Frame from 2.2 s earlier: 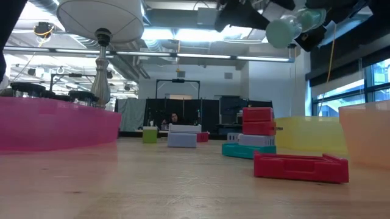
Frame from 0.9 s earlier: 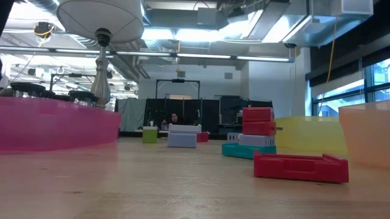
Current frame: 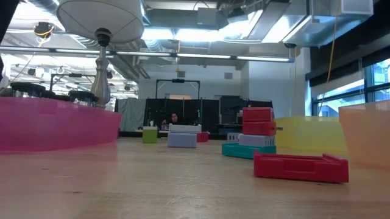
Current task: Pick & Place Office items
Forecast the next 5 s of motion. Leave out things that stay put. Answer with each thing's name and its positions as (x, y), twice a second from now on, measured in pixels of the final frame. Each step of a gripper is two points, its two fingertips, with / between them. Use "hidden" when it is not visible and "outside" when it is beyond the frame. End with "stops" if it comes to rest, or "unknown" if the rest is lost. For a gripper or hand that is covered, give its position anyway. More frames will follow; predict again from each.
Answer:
green hourglass sand timer: hidden hidden hidden hidden hidden (160, 22) (88, 62) (53, 90) (51, 111) stops
robot's left gripper: outside outside outside outside outside (148, 17)/(157, 5) (74, 46)/(77, 43) (45, 82)/(51, 82) (45, 93)/(50, 94) (44, 93)/(51, 94) (68, 69)/(75, 61)
robot's right gripper: outside outside outside outside outside outside outside outside/(267, 1) outside/(261, 11) stops

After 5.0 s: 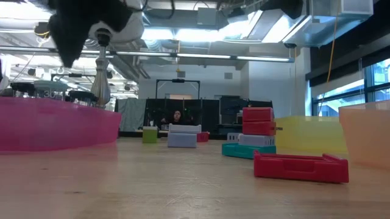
small red plastic box: (258, 114) (258, 114) (258, 114) (258, 114) (258, 114) (258, 114) (258, 114) (259, 112) (263, 98) (266, 84) (286, 102)
robot's left gripper: (68, 69)/(75, 61) (137, 26)/(150, 15) outside outside outside stops
robot's right gripper: outside/(261, 11) outside/(251, 23) (239, 33)/(239, 49) (240, 83)/(253, 89) (241, 101)/(255, 102) (241, 106)/(257, 107) (246, 112)/(260, 112) (249, 119)/(260, 118) (253, 118)/(261, 117) (258, 83)/(265, 84) (287, 114)/(294, 111)

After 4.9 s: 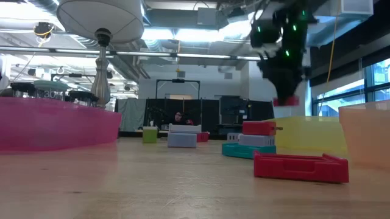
robot's right gripper: (281, 105)/(288, 102) (284, 129)/(294, 127) (281, 131)/(292, 129) (278, 132)/(289, 131) (276, 135)/(289, 134) (273, 124)/(290, 124) (248, 75)/(261, 88) (248, 70)/(249, 80) (240, 107)/(254, 114) (238, 107)/(255, 115) (238, 111)/(255, 116)

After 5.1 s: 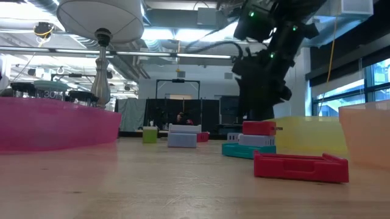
small red plastic box with tab: (260, 128) (260, 128) (260, 127) (265, 113) (272, 92) hidden hidden hidden hidden hidden hidden
robot's left gripper: outside outside outside outside outside outside outside outside outside outside (142, 1)/outside
robot's right gripper: (240, 118)/(255, 122) (243, 130)/(259, 133) (249, 132)/(261, 134) (254, 115)/(263, 118) (283, 105)/(290, 104) (286, 132)/(296, 131) (288, 137)/(299, 137) (285, 137)/(300, 137) (268, 107)/(282, 109) (238, 75)/(252, 84) (232, 107)/(249, 112)

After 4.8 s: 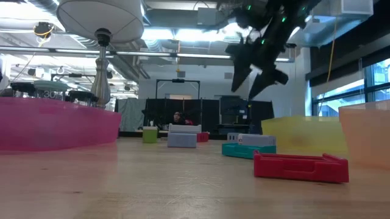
robot's right gripper: (233, 92)/(250, 99) (220, 116)/(238, 122) (226, 121)/(245, 124) (225, 135)/(245, 137) (226, 136)/(244, 138) (234, 130)/(253, 131) (225, 119)/(243, 123) (227, 122)/(245, 124) (231, 135)/(248, 134) (230, 135)/(246, 134) (229, 136)/(245, 134)

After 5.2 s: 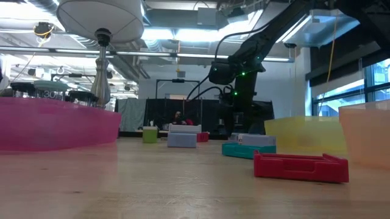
small lavender slotted box: (239, 138) (236, 137) (238, 138) (238, 138) (238, 138) (238, 138) (237, 138) (248, 116) (268, 81) (300, 94) hidden
robot's right gripper: (229, 136)/(244, 134) (230, 137)/(240, 134) (232, 111)/(238, 110) (227, 98)/(234, 99) (229, 137)/(244, 134) (230, 139)/(241, 135) (232, 145)/(238, 142) (232, 124)/(239, 123) (257, 78)/(262, 79) (295, 105)/(303, 105) (288, 122)/(298, 122)

